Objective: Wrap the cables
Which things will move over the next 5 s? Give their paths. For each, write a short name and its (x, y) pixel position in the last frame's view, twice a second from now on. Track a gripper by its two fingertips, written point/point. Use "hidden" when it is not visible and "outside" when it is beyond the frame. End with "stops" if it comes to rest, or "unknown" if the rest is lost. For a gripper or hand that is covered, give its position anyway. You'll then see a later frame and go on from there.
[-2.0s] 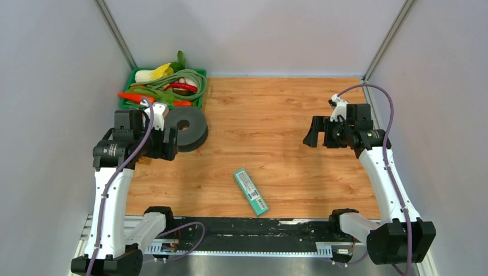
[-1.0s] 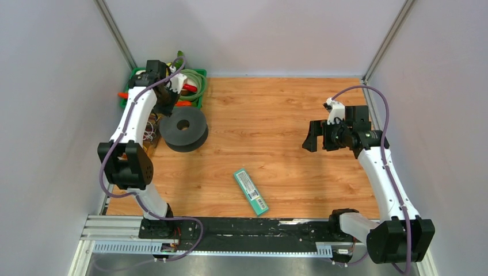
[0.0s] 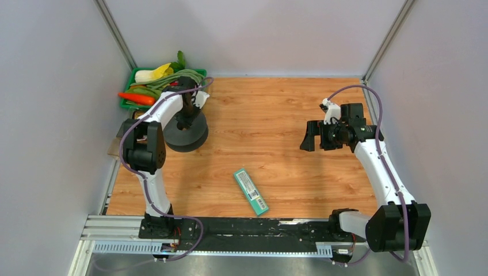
dark grey spool: (185, 129) (207, 133) (236, 138) stops
robot's left gripper: (187, 127)/(187, 127) (213, 134)/(213, 134) (241, 135)/(241, 135) (238, 114)/(238, 114) (179, 110)/(183, 112) (140, 122)/(153, 122) (140, 105)/(151, 105) (142, 110)/(149, 111) (141, 113)/(147, 116) (147, 114)/(152, 118) (147, 115)/(152, 120)
robot's right gripper: (301, 147)/(319, 145) (300, 147)/(318, 146) (301, 147)/(320, 145) (304, 147)/(323, 145) (304, 140)/(323, 137) (301, 139)/(320, 136) (300, 137)/(319, 134) (298, 139)/(316, 138) stops

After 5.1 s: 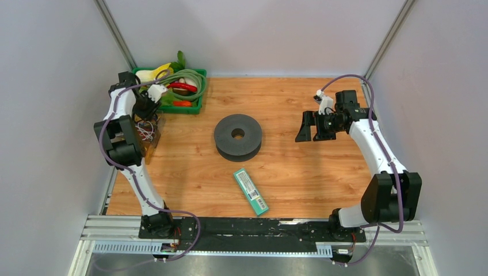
thin black cable: (145, 118) (145, 117) (145, 117) (143, 111) (139, 102) (138, 94) (152, 81) (215, 107) (259, 128) (282, 140) (287, 161)
robot's left gripper: (147, 115)/(152, 120) (151, 114)/(152, 115) (150, 115)/(150, 115) (130, 95)/(130, 95) (117, 78)/(117, 78) (109, 66)/(109, 66) (118, 42)/(118, 42) (204, 68)/(204, 68) (267, 101)/(267, 101) (292, 123)/(292, 123) (288, 159)/(287, 168)
robot's right gripper: (296, 140)/(313, 139) (296, 140)/(312, 140) (296, 141)/(312, 140) (296, 140)/(313, 140) (296, 140)/(312, 139) (296, 139)/(312, 137) (296, 138)/(312, 136) (298, 135)/(313, 129) (301, 133)/(316, 126) (326, 123)/(342, 126) (315, 128)/(330, 132)

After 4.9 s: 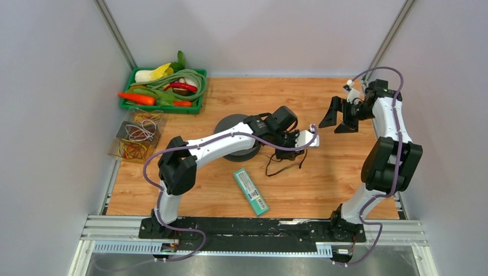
thin black cable: (286, 160) (289, 163) (289, 163) (289, 163) (290, 146) (290, 132) (285, 131) (285, 132) (284, 131) (283, 125) (283, 121)
robot's left gripper: (294, 156)/(294, 160) (257, 117)/(260, 126) (223, 97)/(230, 105) (209, 99)/(217, 105) (206, 96)/(218, 103) (235, 94)/(242, 101) (285, 106)/(288, 112) (293, 114)/(293, 114) (288, 113)/(288, 113) (281, 103)/(281, 103) (281, 101)/(281, 101)
robot's right gripper: (320, 126)/(334, 131) (297, 136)/(308, 134) (281, 149)/(288, 145) (284, 153)/(285, 152) (289, 128)/(289, 128) (295, 113)/(295, 113) (299, 113)/(299, 113) (295, 114)/(295, 114) (289, 119)/(296, 109) (283, 122)/(300, 101) (276, 114)/(291, 94)

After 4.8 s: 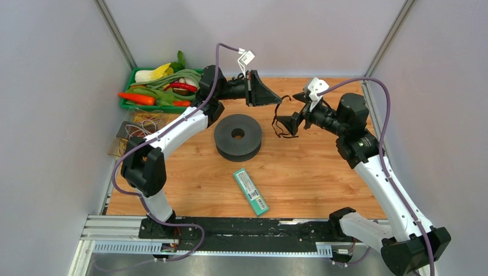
dark grey spool: (238, 137) (238, 137) (238, 137) (238, 137) (238, 137) (238, 137) (238, 137) (238, 137) (238, 137) (238, 137) (250, 137)
thin black cable: (283, 121) (283, 122) (280, 126) (280, 126) (271, 126) (268, 130) (268, 133) (276, 127) (308, 124) (358, 129) (358, 130)
robot's left gripper: (282, 100)/(282, 100) (280, 103)/(280, 103) (280, 101)/(280, 101) (278, 99)/(278, 99) (265, 94)/(265, 94) (267, 102)/(267, 102) (270, 106)/(270, 106) (262, 103)/(266, 113) (209, 120)/(219, 119) (218, 133)/(224, 130) (235, 122)/(235, 122)
robot's right gripper: (277, 117)/(293, 96) (276, 112)/(292, 90) (271, 115)/(283, 95) (272, 113)/(285, 95) (289, 98)/(302, 96) (274, 96)/(281, 101) (269, 97)/(272, 100) (275, 93)/(275, 93) (350, 79)/(350, 79) (370, 80)/(370, 80) (357, 85)/(357, 85)

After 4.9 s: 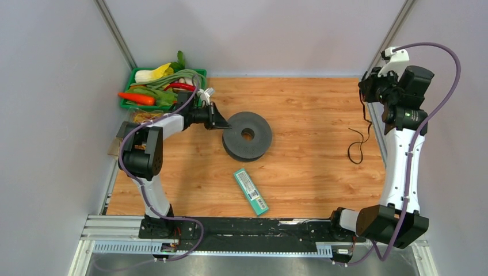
dark grey spool: (247, 136) (260, 140) (261, 144) (257, 144) (252, 143) stops
thin black cable: (361, 130) (352, 130) (342, 133) (334, 133) (326, 133) (314, 136) (305, 138) (300, 141) (300, 142) (300, 141) (298, 138)
robot's left gripper: (231, 127)/(231, 127) (256, 132)/(256, 132) (254, 147)/(254, 147) (254, 140)/(252, 149) (251, 134)/(250, 144) (249, 132)/(248, 142) (246, 131)/(245, 141) (244, 117)/(244, 128) (253, 119)/(252, 127) (255, 128)/(255, 128) (256, 110)/(256, 110)
robot's right gripper: (360, 83)/(360, 83) (344, 94)/(344, 94) (315, 114)/(315, 114) (301, 114)/(301, 114) (291, 118)/(291, 118) (278, 121)/(278, 121) (265, 128)/(265, 128) (257, 131)/(257, 131) (257, 134)/(257, 134) (256, 135)/(256, 134) (278, 122)/(282, 113)

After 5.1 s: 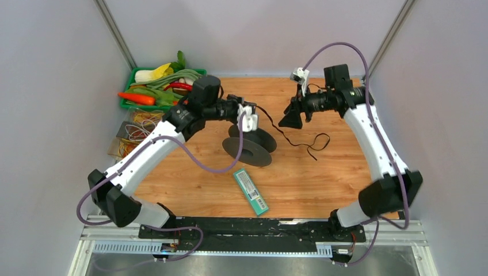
dark grey spool: (249, 145) (249, 145) (249, 145) (249, 145) (249, 145) (249, 145) (247, 144) (243, 144) (240, 144) stops
thin black cable: (297, 136) (293, 143) (293, 144) (292, 146) (292, 148) (292, 150) (292, 150) stops
robot's left gripper: (256, 107)/(256, 107) (253, 126)/(253, 126) (252, 128)/(252, 128) (252, 130)/(252, 130) (251, 129)/(251, 129) (241, 112)/(243, 124) (247, 116)/(246, 130) (249, 125)/(249, 137) (248, 130)/(248, 135) stops
robot's right gripper: (279, 124)/(284, 113) (268, 120)/(275, 105) (262, 125)/(266, 114) (259, 131)/(262, 122) (261, 127)/(261, 127) (265, 140)/(265, 140) (265, 139)/(265, 139) (256, 137)/(256, 137) stops

